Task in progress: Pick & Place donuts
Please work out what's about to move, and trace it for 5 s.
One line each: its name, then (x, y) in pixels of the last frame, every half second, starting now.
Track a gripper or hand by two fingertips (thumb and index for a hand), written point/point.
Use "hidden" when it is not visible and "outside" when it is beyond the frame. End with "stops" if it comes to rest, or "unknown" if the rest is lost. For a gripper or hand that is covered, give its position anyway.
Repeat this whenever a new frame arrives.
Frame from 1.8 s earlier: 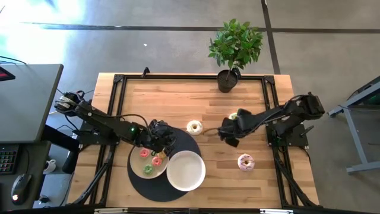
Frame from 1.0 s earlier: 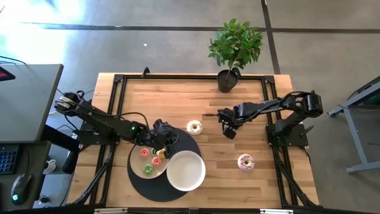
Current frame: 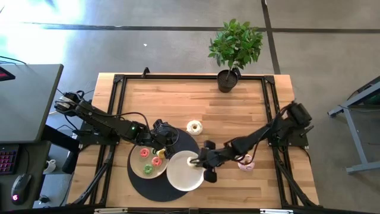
white donut with sprinkles: (194, 127) (194, 127) (194, 127) (194, 127) (194, 127) (194, 127) (192, 132) (189, 145) (183, 154) (181, 158) hidden
robot's left gripper: (177, 135)/(179, 140) (177, 135)/(179, 140) (177, 138)/(179, 142) (188, 134)/(189, 139) (195, 127)/(197, 134) (194, 127)/(197, 134) (194, 130)/(194, 131) (188, 158)/(188, 158) (184, 156)/(184, 158) (184, 158)/(185, 165) (187, 159)/(187, 167)
robot's right gripper: (196, 165)/(196, 165) (197, 166)/(197, 163) (195, 170)/(195, 165) (212, 163)/(213, 158) (225, 156)/(226, 151) (229, 156)/(230, 150) (229, 156)/(230, 151) (229, 156)/(230, 151) (229, 156)/(230, 151) (232, 158)/(233, 153) (243, 170)/(245, 165)

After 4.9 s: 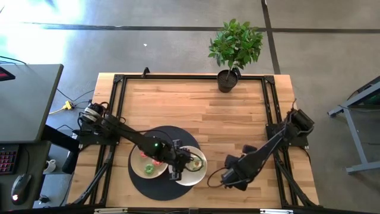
pink donut with brown drizzle: hidden (246, 162) (245, 161) (234, 160) (208, 166) (195, 170) stops
robot's left gripper: (187, 159)/(187, 167) (187, 159)/(186, 167) (189, 159)/(188, 167) (189, 155)/(188, 164) (176, 148)/(178, 156) (167, 149)/(170, 157) (166, 151)/(170, 158) (166, 151)/(170, 158) (164, 145)/(167, 152) (144, 126)/(147, 135) (147, 132)/(146, 139)
robot's right gripper: (244, 169)/(246, 164) (243, 171)/(245, 166) (245, 169)/(247, 165) (240, 166)/(241, 165) (213, 162)/(213, 161) (199, 171)/(199, 171) (200, 173)/(198, 171) (198, 167)/(196, 163) (215, 150)/(214, 144) (236, 139)/(236, 133) (246, 135)/(246, 129)

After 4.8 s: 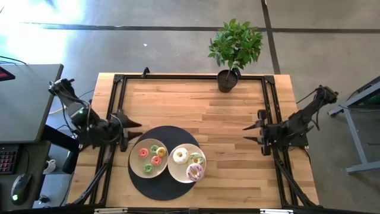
robot's left gripper: (142, 125)/(144, 132) (149, 130)/(148, 138) (153, 114)/(154, 121) (153, 116)/(154, 122) (153, 116)/(154, 123) stops
robot's right gripper: (243, 137)/(243, 131) (251, 133)/(250, 127) (249, 135)/(249, 128) (250, 136)/(249, 130) (250, 145)/(248, 139) (250, 151)/(247, 145) (246, 147)/(244, 141) (245, 143)/(243, 137) stops

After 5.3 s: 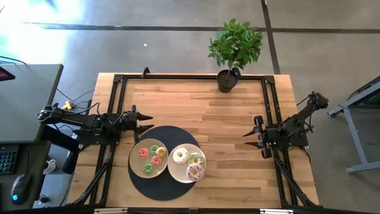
gloved human hand: outside outside outside outside outside outside outside (2, 200)/(10, 188) (5, 188)/(17, 176) (9, 190)/(20, 177) (9, 190)/(20, 177)

